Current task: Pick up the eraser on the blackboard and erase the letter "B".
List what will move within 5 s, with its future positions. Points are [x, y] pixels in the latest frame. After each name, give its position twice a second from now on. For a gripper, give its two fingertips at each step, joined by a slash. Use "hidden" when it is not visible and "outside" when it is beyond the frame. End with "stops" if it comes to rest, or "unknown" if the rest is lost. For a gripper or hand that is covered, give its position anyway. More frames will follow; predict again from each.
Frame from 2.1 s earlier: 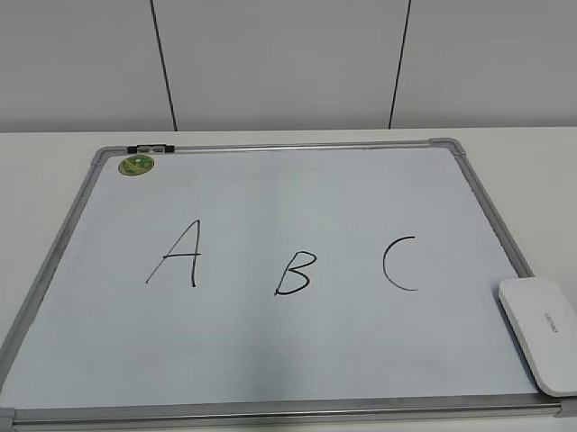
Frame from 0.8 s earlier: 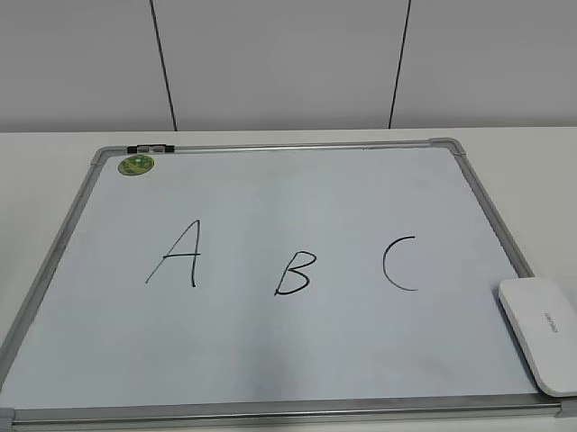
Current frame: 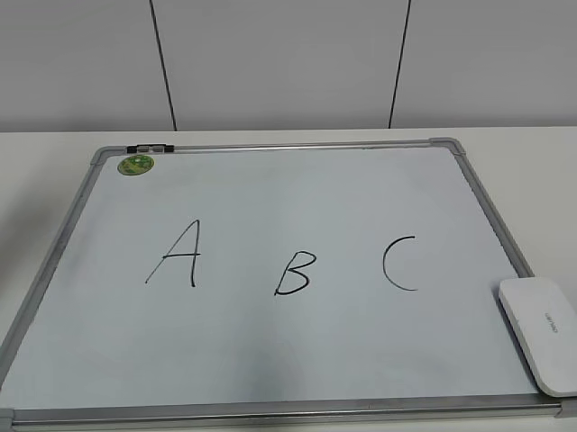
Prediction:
left gripper: outside [23, 225]/[48, 225] [33, 244]/[57, 243] [34, 246]/[60, 246] [38, 247]/[61, 247] [50, 247]/[60, 247] stops

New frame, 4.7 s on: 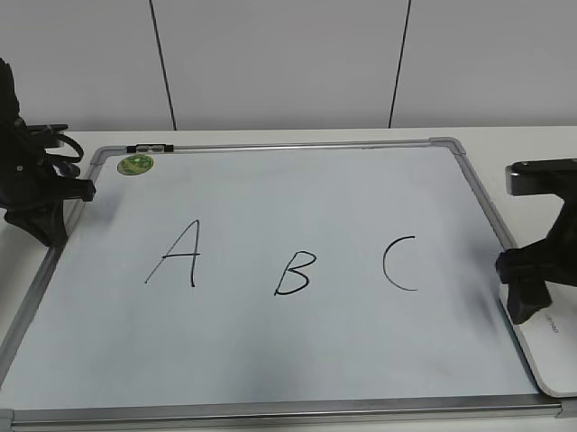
white eraser: [545, 335] [545, 335] [545, 335] [545, 335] [545, 335] [497, 288] [371, 245] [343, 256] [328, 263] [320, 270] [295, 288]
grey-framed whiteboard: [281, 269] [281, 269] [281, 269] [281, 269] [281, 269] [281, 269] [281, 269] [281, 269] [281, 269] [279, 270] [270, 277]
right gripper: [516, 324]/[575, 320] [516, 338]/[575, 332] [516, 348]/[575, 341] [516, 349]/[575, 341] [518, 350]/[575, 338] [464, 298]/[534, 283] [344, 255]/[400, 239] [317, 268]/[371, 252] [303, 277]/[354, 259] [296, 284]/[345, 263] [269, 303]/[321, 275]

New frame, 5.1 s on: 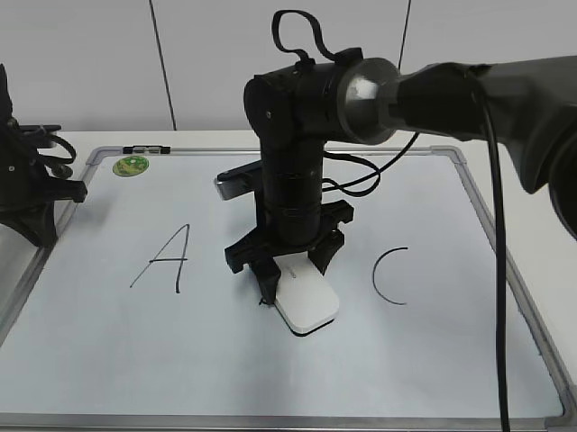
white eraser: [295, 288] [295, 288] [303, 276] [319, 266] [311, 273] [280, 292] [257, 306] [267, 299] [348, 231] [429, 163] [479, 189]
right gripper: [269, 303]/[321, 275] [269, 303]/[322, 275] [278, 288]/[332, 269] [294, 277]/[346, 260] [286, 287]/[338, 263] [254, 306]/[309, 281] [231, 321]/[288, 295] [240, 314]/[297, 288] [320, 244]/[378, 226] [401, 173]/[460, 164] [451, 197]/[510, 192]

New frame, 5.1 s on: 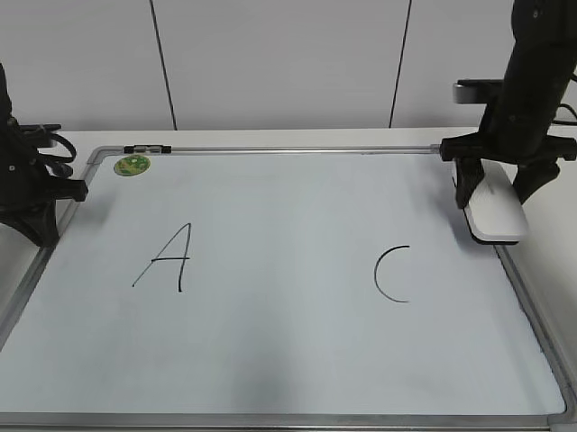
white eraser: [490, 201] [482, 218] [480, 226] stops
left gripper: [42, 247]/[52, 247] [42, 247]/[52, 247] [42, 247]/[52, 247] [42, 247]/[52, 247] [36, 238]/[53, 237] [12, 197]/[53, 195] [0, 175]/[23, 173] outside outside outside outside
right gripper: [461, 208]/[520, 204] [455, 225]/[512, 222] [453, 232]/[510, 228] [450, 228]/[508, 226] [448, 212]/[508, 213] [454, 176]/[516, 177] [473, 140]/[533, 141] [462, 111]/[529, 108] outside outside outside

